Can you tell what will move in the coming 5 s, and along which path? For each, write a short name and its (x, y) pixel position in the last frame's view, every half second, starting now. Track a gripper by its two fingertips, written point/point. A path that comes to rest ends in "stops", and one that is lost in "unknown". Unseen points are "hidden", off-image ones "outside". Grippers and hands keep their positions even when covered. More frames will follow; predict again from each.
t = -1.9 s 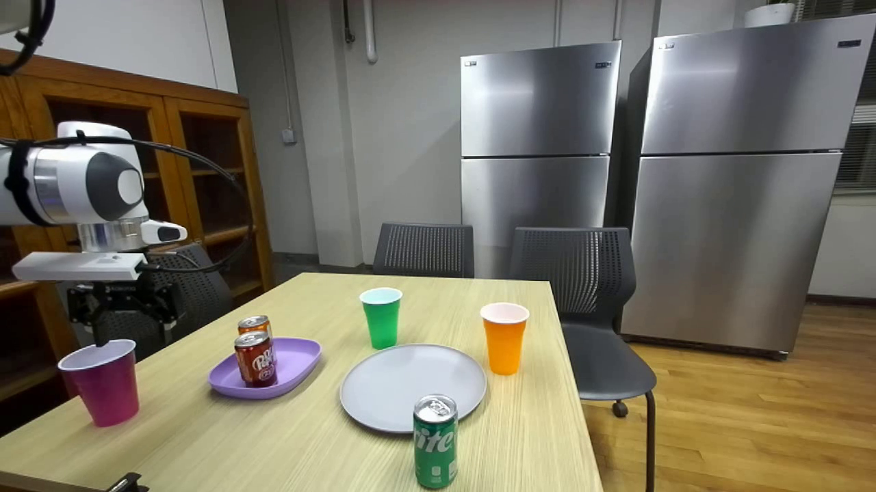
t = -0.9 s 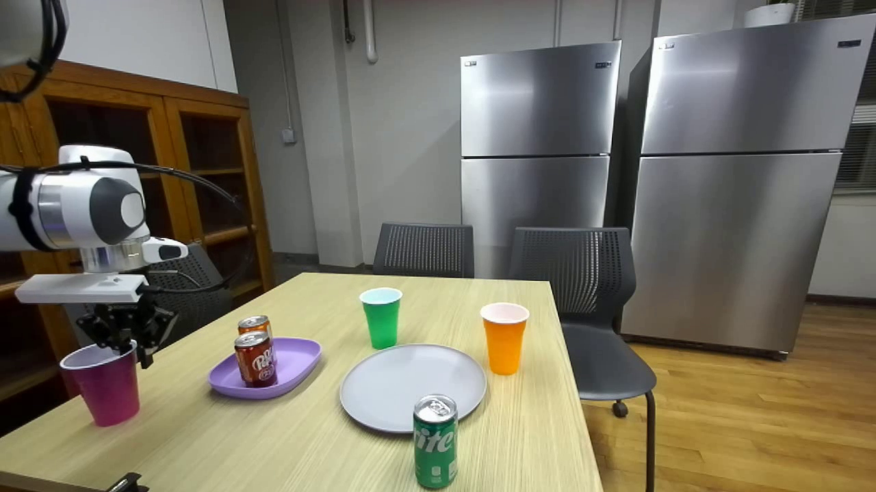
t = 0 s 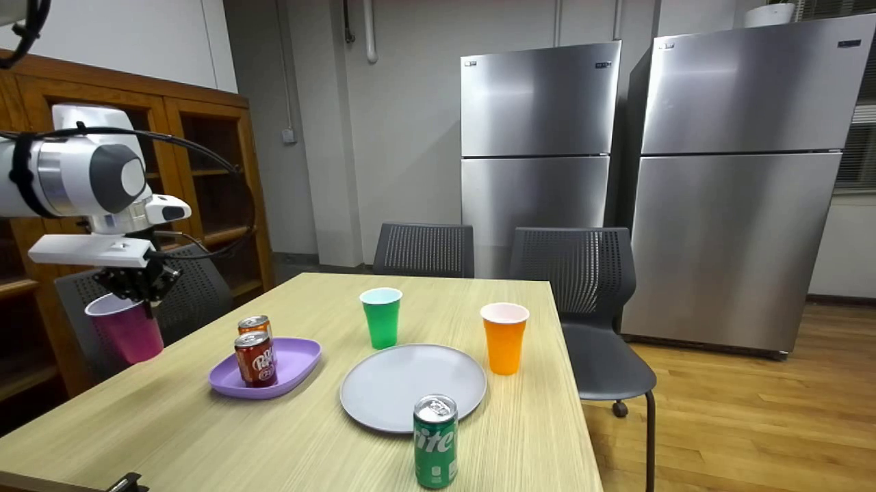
magenta plastic cup: (127, 328) (186, 283) (239, 254) (289, 239) (312, 262) (334, 306) (344, 341) (353, 357) (360, 361) stops
gripper: (153, 314)/(152, 314) (207, 271)/(206, 271) (259, 243)/(258, 243) (306, 227)/(305, 227) (329, 254)/(328, 253) (350, 295)/(349, 295) (361, 336)/(360, 335) (366, 352)/(365, 351) (378, 358)/(377, 357) (391, 358)/(376, 347) (413, 321)/(382, 305)

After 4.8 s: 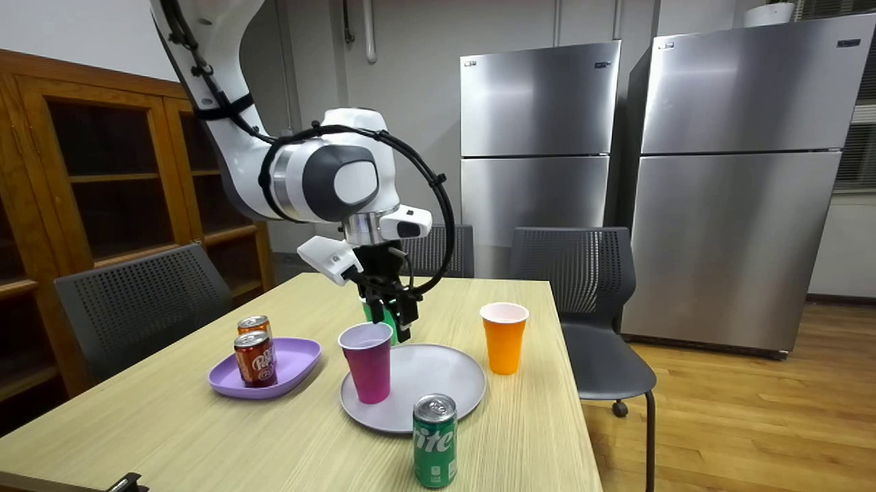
gripper: (405, 338)/(379, 323) (415, 305)/(382, 290) (412, 303)/(380, 289) (417, 297)/(385, 284) (421, 296)/(390, 284) (420, 297)/(389, 285) (416, 299)/(386, 289) (418, 308)/(387, 297) (416, 310)/(386, 300) (413, 314)/(388, 306) (406, 312)/(398, 309)

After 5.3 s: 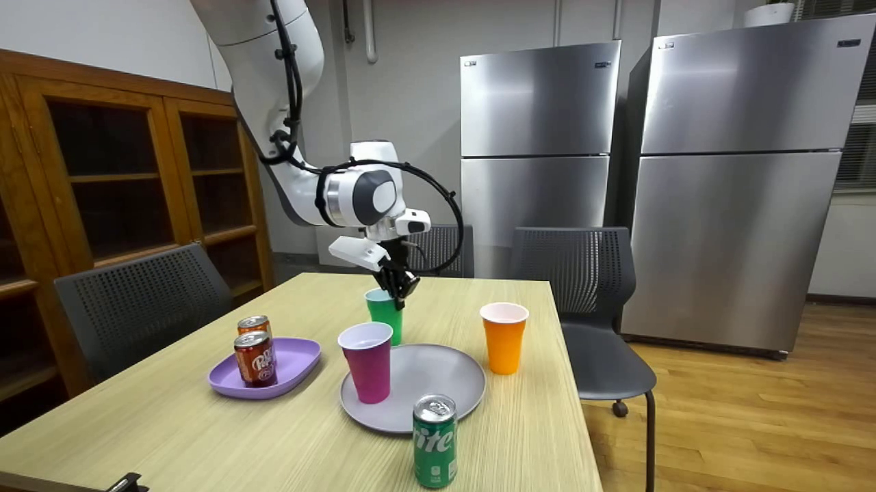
green plastic cup: (385, 316) (386, 304) (396, 287) (399, 303) (403, 317) (404, 328) stops
gripper: (401, 309)/(400, 308) (400, 298)/(399, 297) (411, 281)/(410, 280) (415, 295)/(414, 295) (422, 310)/(420, 310) (420, 320)/(419, 319) (421, 325)/(420, 324) (422, 327)/(420, 325) (434, 324)/(415, 314) (446, 298)/(414, 284) (473, 294)/(439, 281)

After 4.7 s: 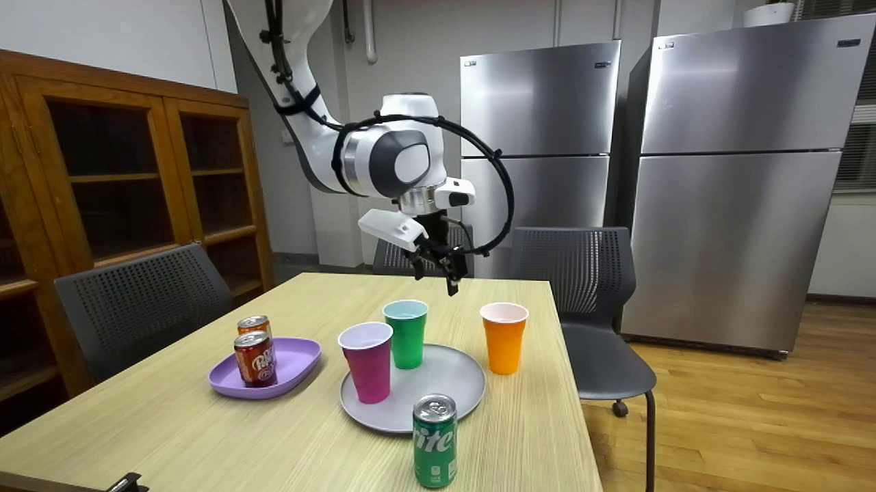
orange plastic cup: (504, 338) (504, 338) (504, 338) (504, 338) (504, 338) (504, 338) (502, 337) (501, 328) (499, 316) (494, 316) (480, 325)
gripper: (453, 293)/(421, 280) (484, 299)/(450, 285) (513, 307)/(477, 293) (515, 314)/(480, 301) (508, 312)/(474, 299) (500, 322)/(468, 309) (491, 321)/(478, 315) (491, 311)/(489, 310) (487, 296)/(485, 296) (485, 296)/(483, 295) (474, 303)/(473, 303)

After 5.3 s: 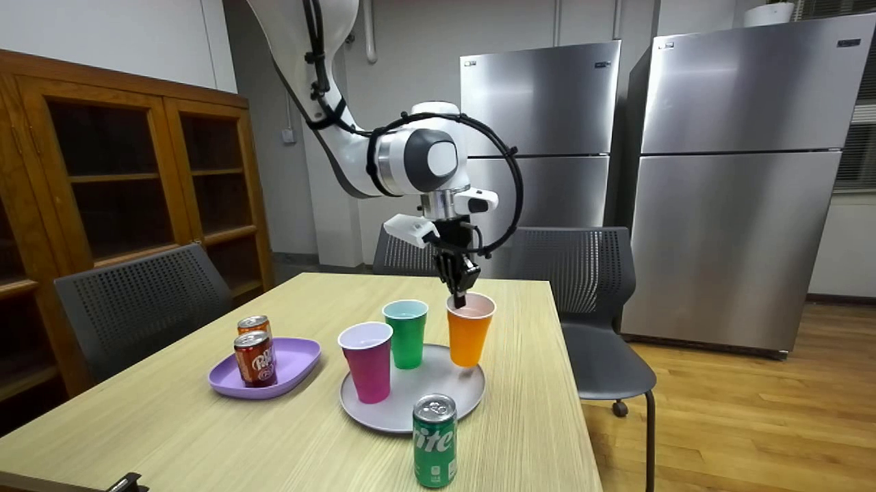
orange plastic cup: (468, 329) (452, 346) (450, 353) stops
gripper: (461, 307)/(459, 307) (447, 324)/(446, 323) (446, 330)/(445, 328) (451, 333)/(440, 324) (456, 316)/(437, 300) (460, 295)/(435, 283) (458, 285)/(421, 278) (456, 286)/(417, 279) (460, 284)/(420, 278) (471, 270)/(425, 265) (463, 304)/(410, 297)

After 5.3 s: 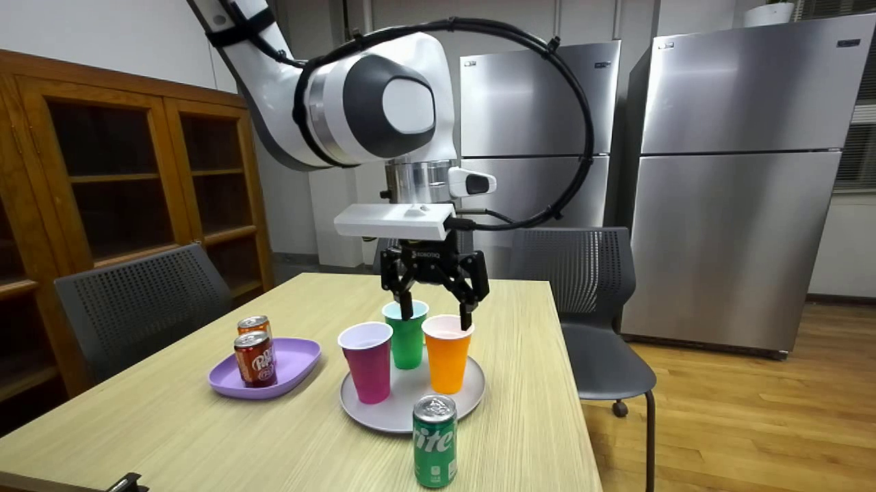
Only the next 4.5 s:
gripper: (466, 327)/(410, 320) (478, 352)/(419, 348) (472, 385)/(411, 379) (471, 404)/(410, 397) (472, 421)/(410, 412) (469, 430)/(410, 421) (463, 429)/(421, 423) (455, 372)/(417, 366) (454, 332)/(407, 325) (459, 330)/(401, 321)

